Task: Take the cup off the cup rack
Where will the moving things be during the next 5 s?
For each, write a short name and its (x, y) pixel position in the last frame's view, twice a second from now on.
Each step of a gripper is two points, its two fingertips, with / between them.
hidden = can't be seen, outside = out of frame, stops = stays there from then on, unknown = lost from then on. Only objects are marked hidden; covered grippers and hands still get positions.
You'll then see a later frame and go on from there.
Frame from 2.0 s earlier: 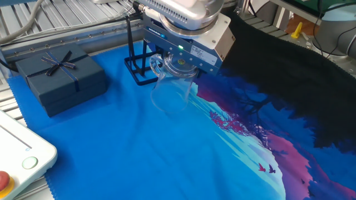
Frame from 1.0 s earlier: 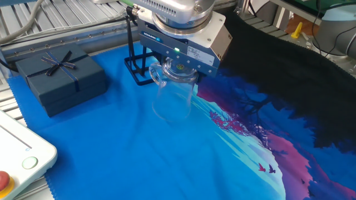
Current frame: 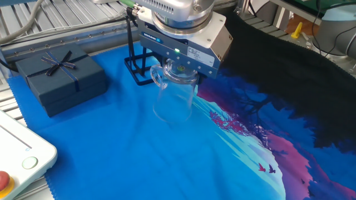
clear mug with handle: (175, 91) (164, 84) (160, 86) (155, 95) (153, 106) (153, 108) (153, 110) (154, 112) (151, 115) (160, 121) (169, 120)
gripper: (164, 73)/(196, 83) (154, 67)/(185, 79) (150, 69)/(182, 82) (147, 78)/(180, 92) (144, 89)/(178, 106) (144, 93)/(179, 111) (142, 95)/(179, 112) (142, 100)/(187, 117) (142, 103)/(199, 124) (146, 106)/(206, 128) (154, 103)/(208, 124)

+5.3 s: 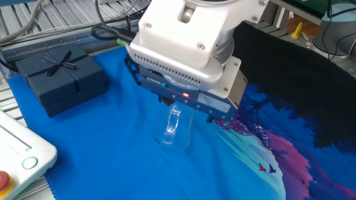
clear mug with handle: (175, 120) (176, 108) (173, 94) (166, 84) (172, 89) (176, 91) stops
gripper: (160, 101)/(209, 122) (163, 88)/(211, 108) (164, 73)/(213, 89) (163, 67)/(211, 82) (149, 71)/(194, 85) (136, 76)/(175, 89) (123, 79)/(158, 89) (122, 77)/(155, 84) (121, 74)/(154, 79) (120, 62)/(150, 65) (132, 63)/(158, 66)

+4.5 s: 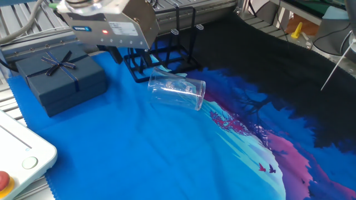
gripper: (120, 62)/(150, 65) (132, 63)/(158, 66) (137, 69)/(161, 71) (137, 71)/(160, 73) (138, 78)/(159, 80) (145, 83)/(161, 84) (150, 81)/(166, 82) (151, 83)/(166, 84) (154, 84)/(166, 85) (157, 84)/(166, 85) (161, 80)/(168, 81)

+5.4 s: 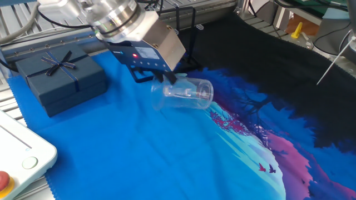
clear mug with handle: (182, 93) (189, 95) (193, 97) (194, 97) (194, 97) (196, 95) (197, 91) (195, 87) (189, 82) (180, 88) (162, 116)
gripper: (162, 82)/(174, 83) (166, 85)/(181, 90) (169, 90)/(186, 95) (170, 97)/(188, 98) (175, 102)/(193, 99) (181, 99)/(192, 97) (185, 94)/(191, 92) (184, 86)/(189, 85) (181, 78)/(186, 77) (172, 72)/(178, 73) (160, 78)/(166, 79)

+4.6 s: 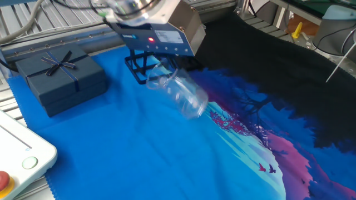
clear mug with handle: (178, 89) (162, 116) (161, 116) (161, 116) (161, 116) (162, 115) (164, 114) (167, 114) (171, 114) (172, 111) (177, 111)
gripper: (171, 71)/(176, 72) (156, 80)/(163, 81) (137, 90)/(149, 91) (118, 99)/(136, 101) (116, 111)/(136, 112) (129, 109)/(142, 110) (137, 106)/(148, 106) (141, 105)/(152, 104) (149, 104)/(158, 103) (158, 94)/(164, 93) (165, 88)/(171, 89)

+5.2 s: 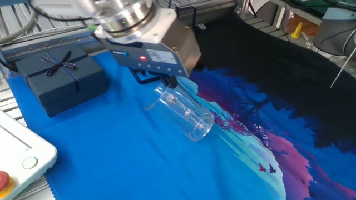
clear mug with handle: (179, 111) (182, 112) (184, 112) (183, 111) (183, 110) (182, 109) (181, 109) (180, 109) (178, 108) (173, 108) (170, 108)
gripper: (167, 86)/(174, 87) (175, 90)/(182, 92) (179, 93)/(185, 95) (183, 91)/(189, 94) (187, 90)/(193, 92) (189, 90)/(195, 92) (189, 91)/(195, 93) (188, 94)/(194, 97) (187, 97)/(192, 101) (180, 98)/(186, 102) (173, 99)/(180, 103)

